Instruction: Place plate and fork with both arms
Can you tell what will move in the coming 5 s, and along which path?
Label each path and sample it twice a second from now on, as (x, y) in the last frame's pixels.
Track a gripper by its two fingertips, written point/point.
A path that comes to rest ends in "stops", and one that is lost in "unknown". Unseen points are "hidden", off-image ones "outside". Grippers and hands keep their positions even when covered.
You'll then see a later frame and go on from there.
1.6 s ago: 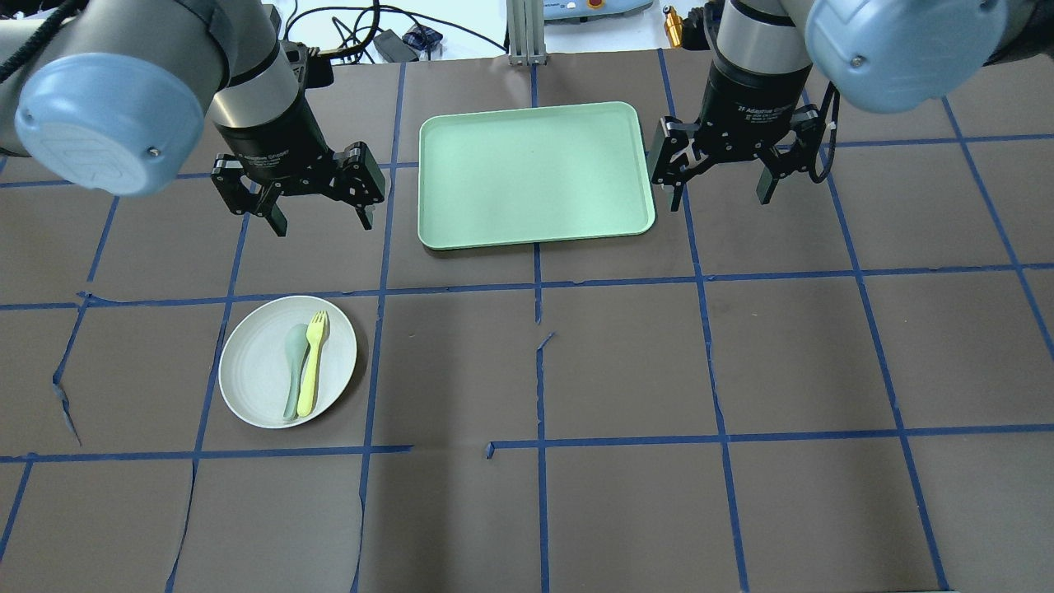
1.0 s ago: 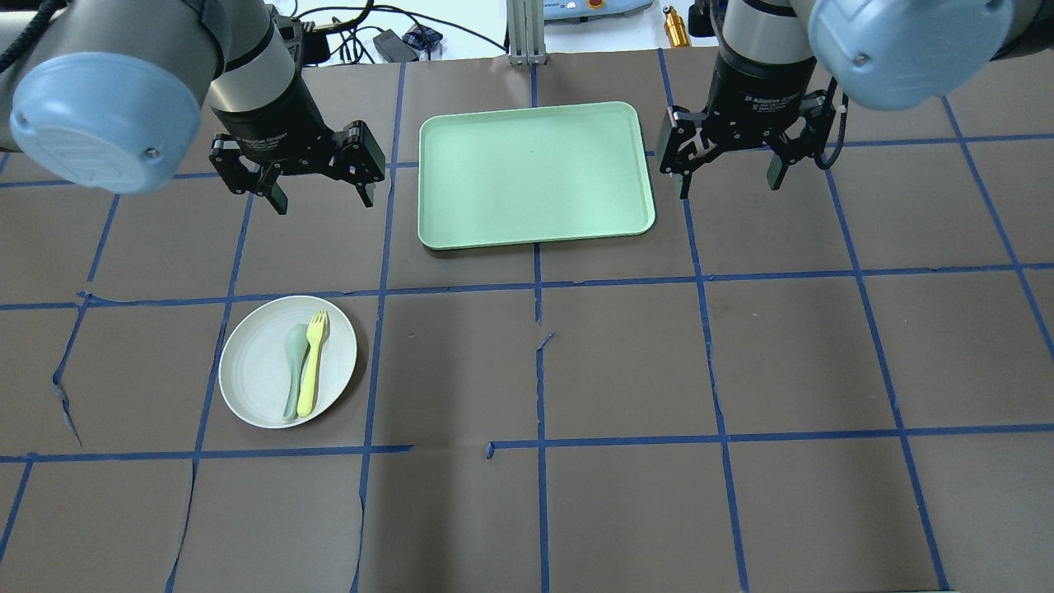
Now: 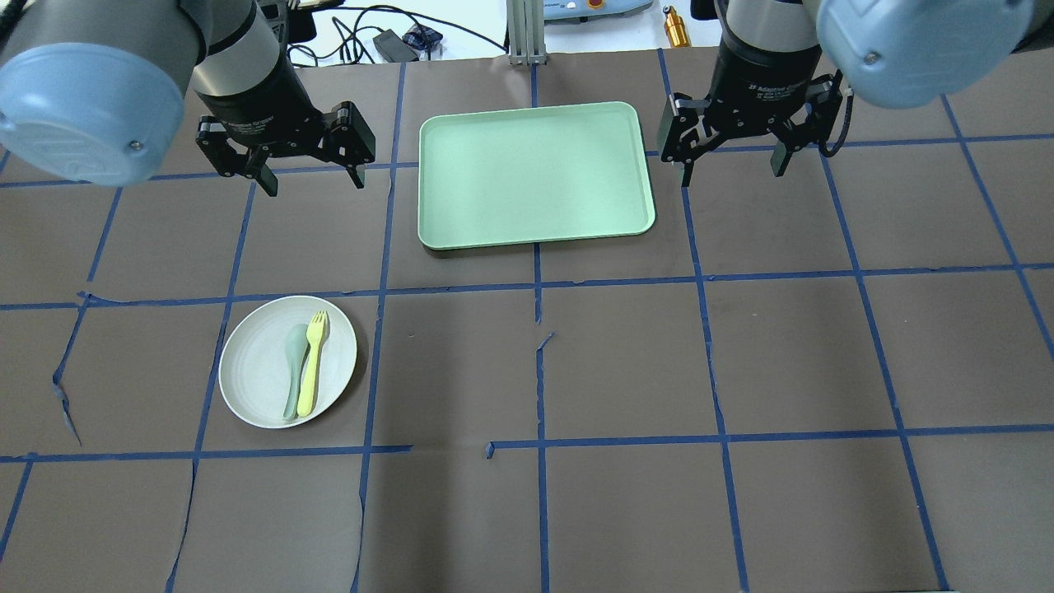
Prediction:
white round plate: (288, 361) (288, 361) (288, 361) (288, 361) (288, 361) (288, 361) (288, 361) (288, 361) (290, 358) (297, 322) (313, 269)
yellow plastic fork: (311, 362) (311, 362) (311, 362) (311, 362) (311, 362) (311, 362) (311, 362) (311, 362) (312, 360) (317, 325) (333, 272)
pale green spoon: (295, 366) (295, 366) (295, 366) (295, 366) (295, 366) (295, 366) (295, 366) (295, 366) (295, 363) (300, 329) (317, 277)
robot's left gripper: (279, 190)/(358, 182) (275, 202)/(354, 193) (273, 226)/(353, 218) (261, 238)/(339, 228) (192, 274)/(263, 262) (174, 331)/(234, 322) (202, 372)/(249, 368) (211, 382)/(238, 380) (227, 375)/(231, 375) (221, 336)/(224, 336) (273, 264)/(275, 263)
robot's right gripper: (688, 180)/(772, 171) (688, 184)/(771, 175) (679, 185)/(761, 177) (664, 181)/(744, 177) (659, 180)/(736, 176) stops

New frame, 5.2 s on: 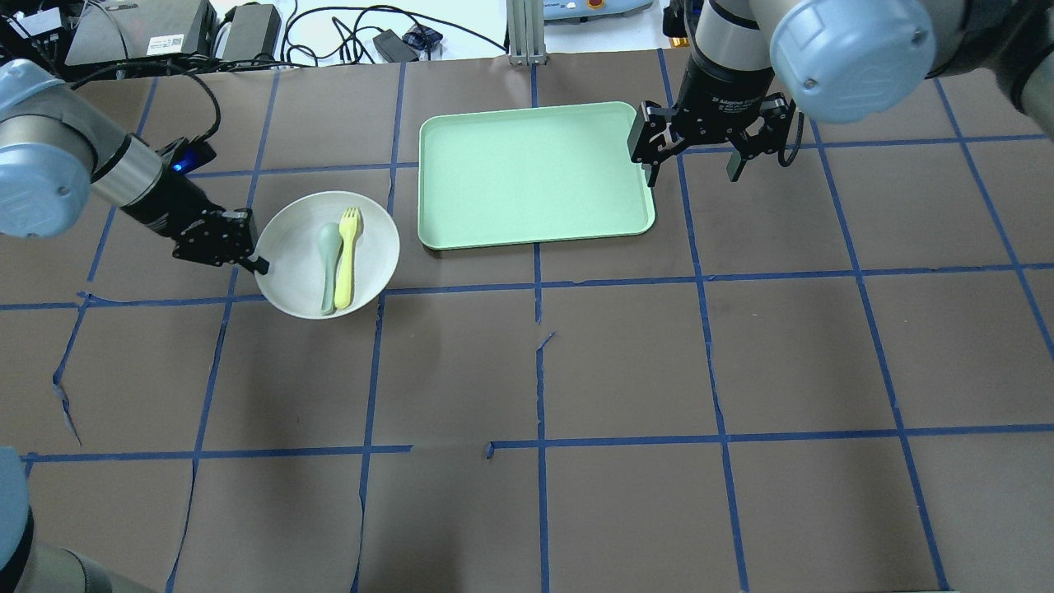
white round plate: (326, 255) (467, 171) (515, 170) (531, 173) (542, 175) stops
yellow plastic fork: (346, 257) (480, 176) (527, 173) (541, 178) (552, 180) stops
pale green spoon: (329, 262) (463, 181) (510, 178) (527, 183) (537, 184) stops
robot's left gripper: (322, 227)/(324, 226) (413, 185)/(416, 184) (458, 185)/(460, 184) (478, 189)/(480, 188) (489, 191)/(491, 190) (488, 189)/(491, 188) (451, 172)/(489, 161) (353, 168)/(410, 158) (312, 183)/(371, 175) (313, 190)/(372, 183) (316, 197)/(374, 190)
robot's right gripper: (654, 178)/(729, 174) (654, 179)/(729, 176) (652, 186)/(727, 183) (650, 187)/(725, 184) (651, 188)/(725, 184) (651, 187)/(725, 184) (639, 155)/(709, 151) (598, 125)/(653, 121) (564, 133)/(603, 131) (555, 162)/(586, 160) (553, 176)/(583, 176)

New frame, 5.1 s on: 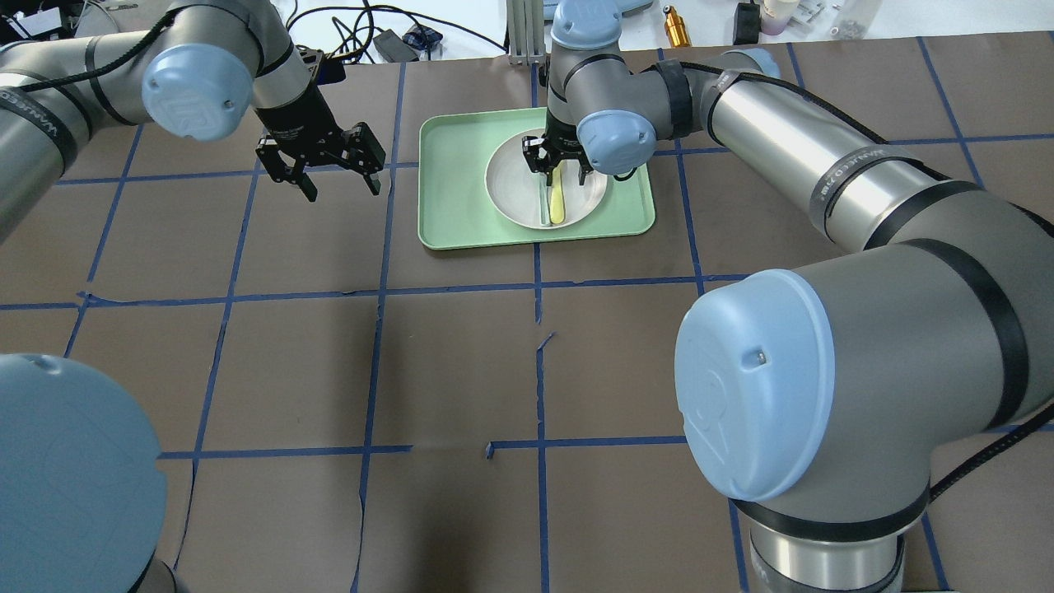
yellow plastic fork: (557, 183) (557, 183) (557, 183) (565, 180) (571, 165) (600, 157) (616, 162) (618, 171) stops
pale green spoon: (542, 188) (542, 188) (542, 188) (539, 188) (538, 188) (538, 188) (539, 185) (546, 175) (567, 170) stops
robot's left gripper: (317, 198)/(375, 191) (318, 200)/(375, 193) (316, 199)/(374, 192) (314, 194)/(372, 188) (313, 194)/(372, 187) (312, 191)/(371, 184) (312, 191)/(371, 183) (312, 191)/(371, 183) (312, 191)/(371, 184) (310, 190)/(369, 183) (294, 188)/(359, 180)
robot's right gripper: (553, 178)/(583, 178) (552, 183)/(582, 183) (553, 186)/(581, 186) (563, 183)/(572, 183) (565, 158)/(575, 159) (602, 143)/(612, 143) (613, 166)/(622, 165) (614, 175)/(625, 174) (603, 171)/(639, 170) (597, 146)/(652, 145) (614, 153)/(676, 149)

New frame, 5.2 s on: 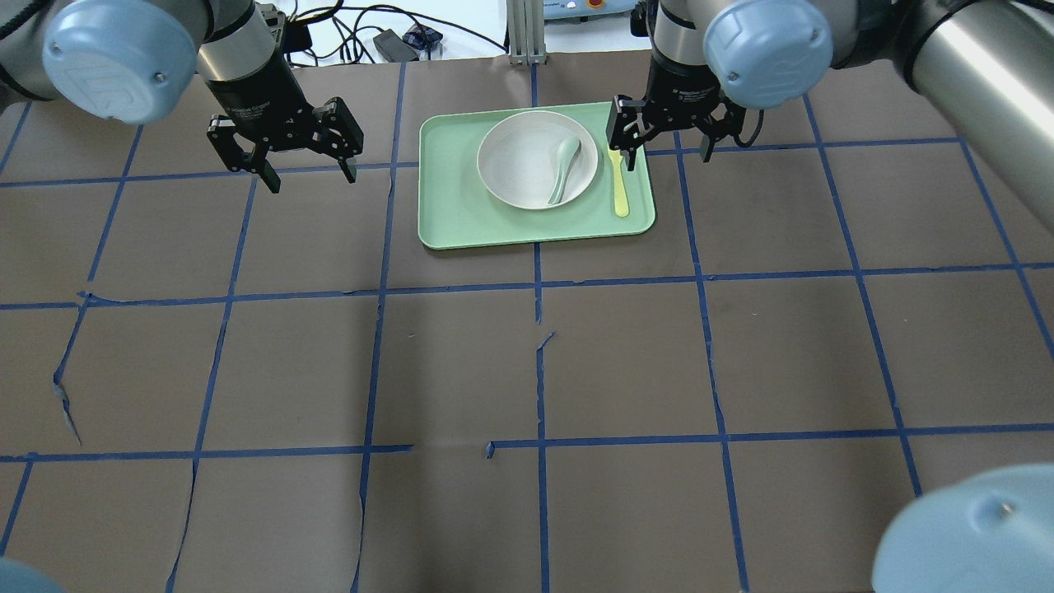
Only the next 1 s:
robot's left gripper: (282, 189)/(352, 179) (290, 207)/(364, 193) (276, 222)/(354, 211)
robot's right gripper: (633, 164)/(701, 157) (667, 183)/(747, 171) (660, 182)/(741, 172)

